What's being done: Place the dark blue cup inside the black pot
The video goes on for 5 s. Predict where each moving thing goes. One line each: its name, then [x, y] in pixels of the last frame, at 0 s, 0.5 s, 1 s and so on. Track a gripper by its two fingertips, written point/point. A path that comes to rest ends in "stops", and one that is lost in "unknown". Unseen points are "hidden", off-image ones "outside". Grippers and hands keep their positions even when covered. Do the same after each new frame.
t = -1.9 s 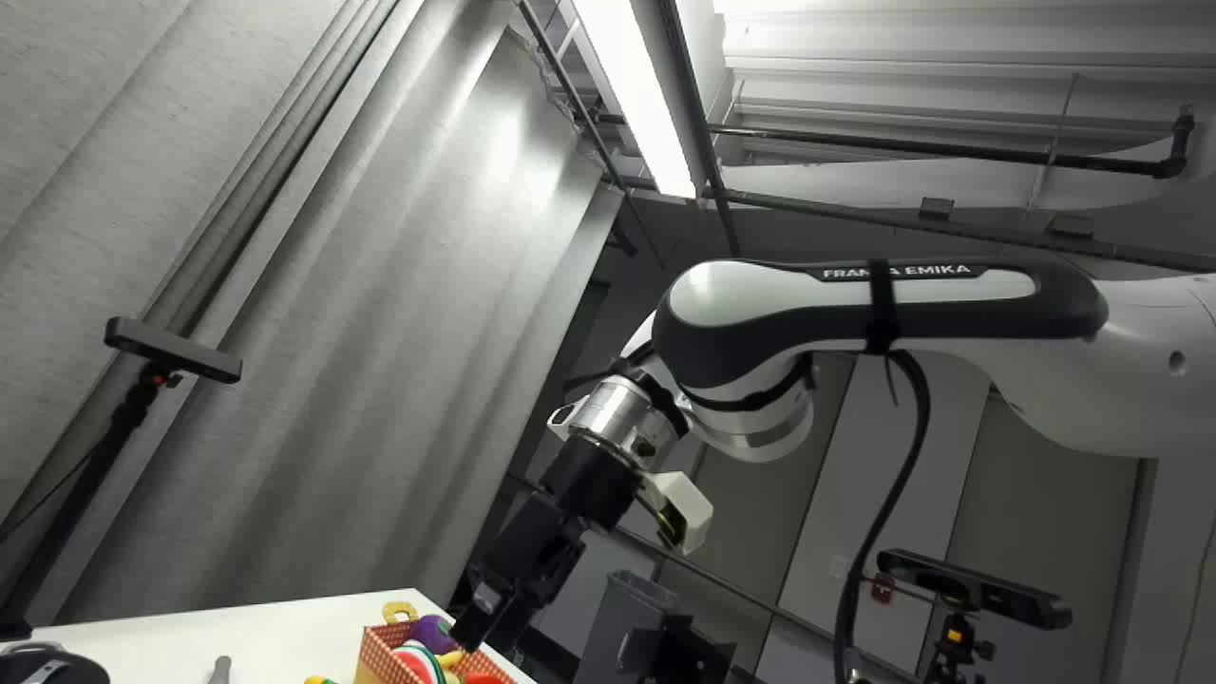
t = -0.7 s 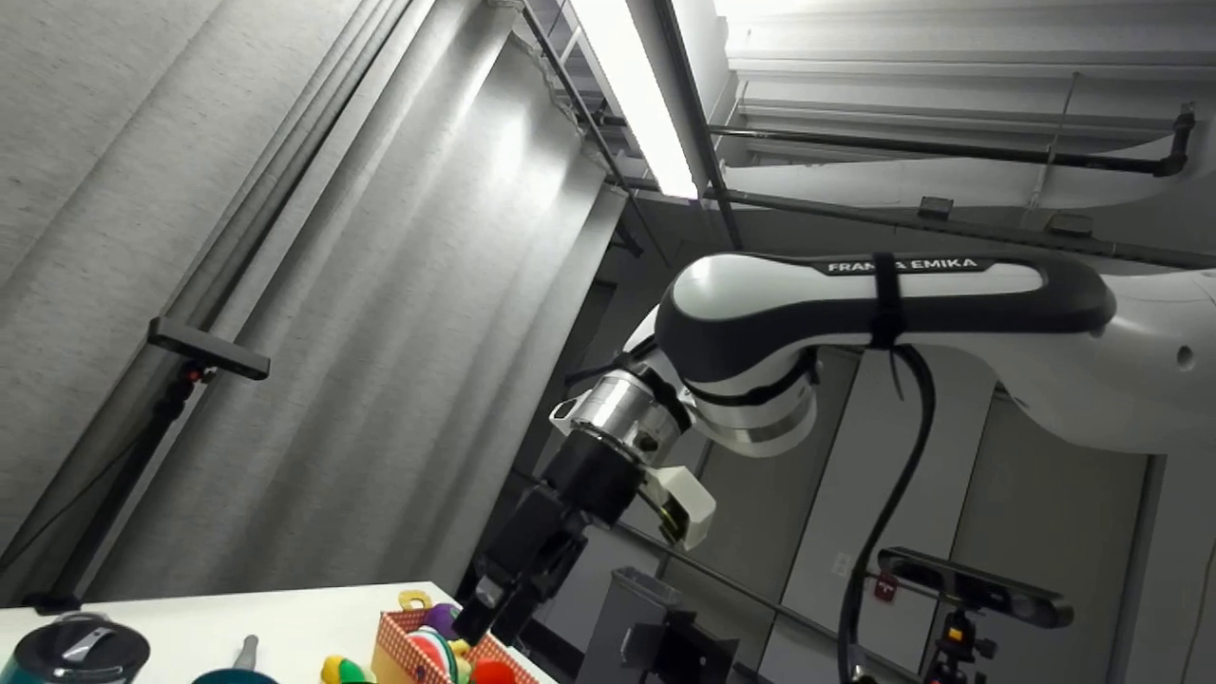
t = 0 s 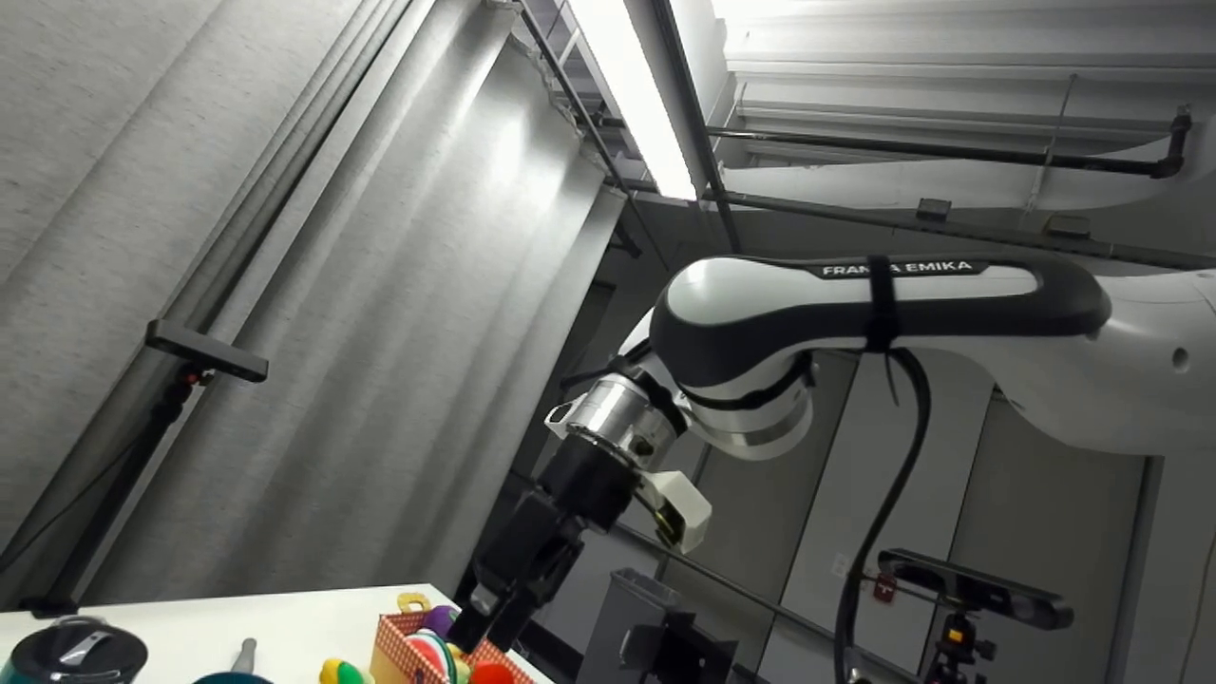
gripper: [497, 645]/[460, 648] [464, 660]/[429, 631] [455, 661]/[423, 623] [455, 661]/[423, 623] [455, 661]/[423, 623] [455, 661]/[423, 623] [455, 661]/[423, 623] [482, 653]/[446, 629] [524, 629]/[484, 615] [535, 647]/[488, 638] [534, 663]/[482, 655]

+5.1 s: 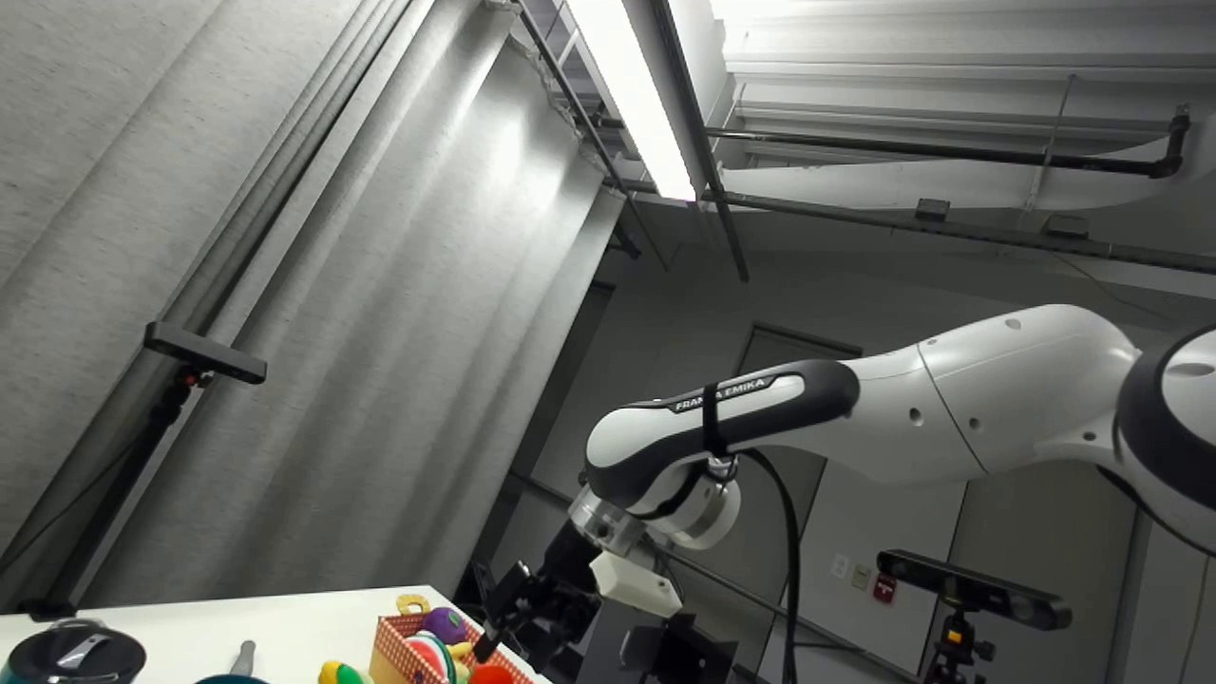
gripper: [534, 664]/[482, 656] [535, 672]/[483, 664] [534, 672]/[481, 664] outside outside outside outside outside outside outside outside

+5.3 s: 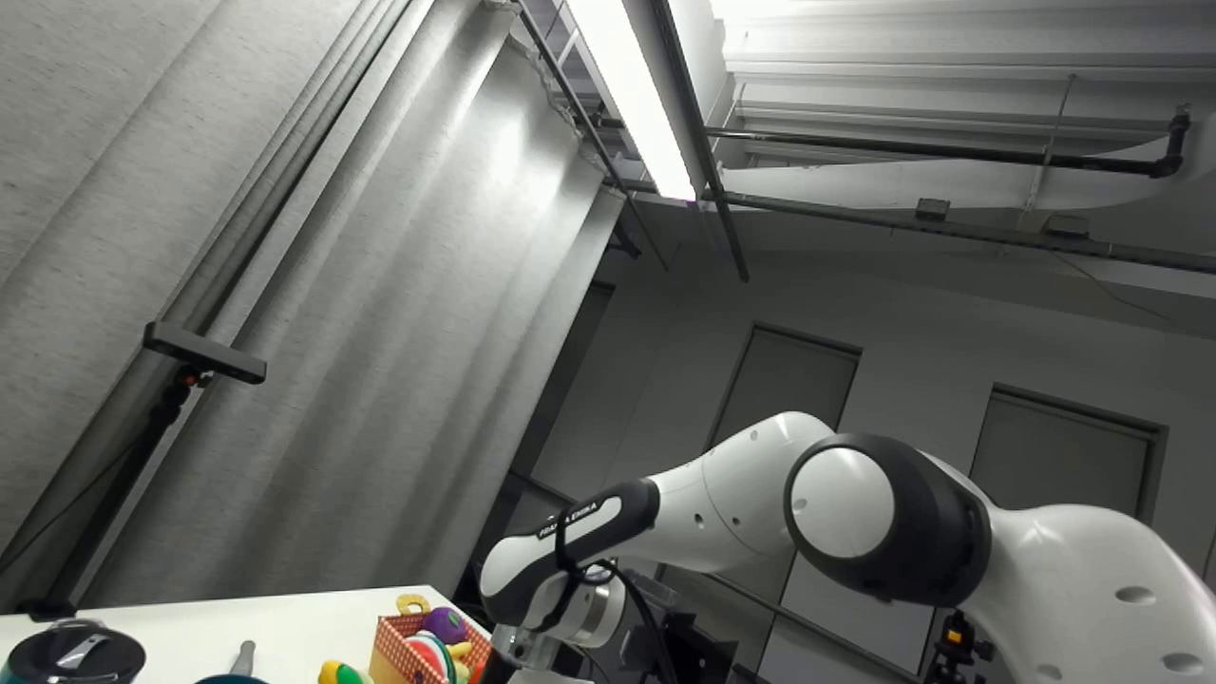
dark blue cup: hidden hidden hidden hidden [471, 676] [473, 675] [474, 673] [469, 670] [462, 665] [447, 666] [431, 671]
gripper: outside outside outside outside [489, 674]/[487, 675] [510, 655]/[508, 657] [501, 643]/[499, 645] [494, 637]/[492, 640] [486, 635]/[484, 637] [473, 635]/[471, 638] [447, 650]/[444, 653]

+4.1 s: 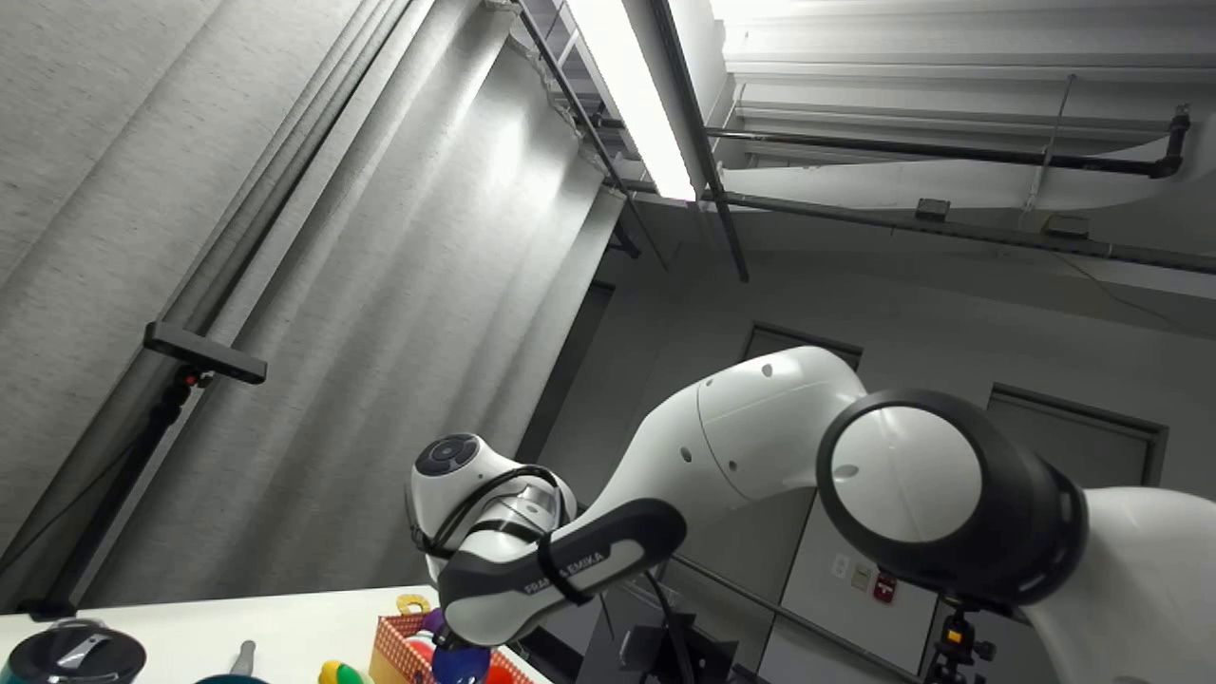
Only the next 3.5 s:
dark blue cup: [460, 663] [443, 668] [426, 672] [410, 676] hidden hidden hidden hidden
gripper: [483, 634]/[481, 636] [466, 638]/[464, 641] [443, 652]/[441, 654] [433, 659]/[430, 661] [418, 675]/[413, 681] [432, 662]/outside outside outside

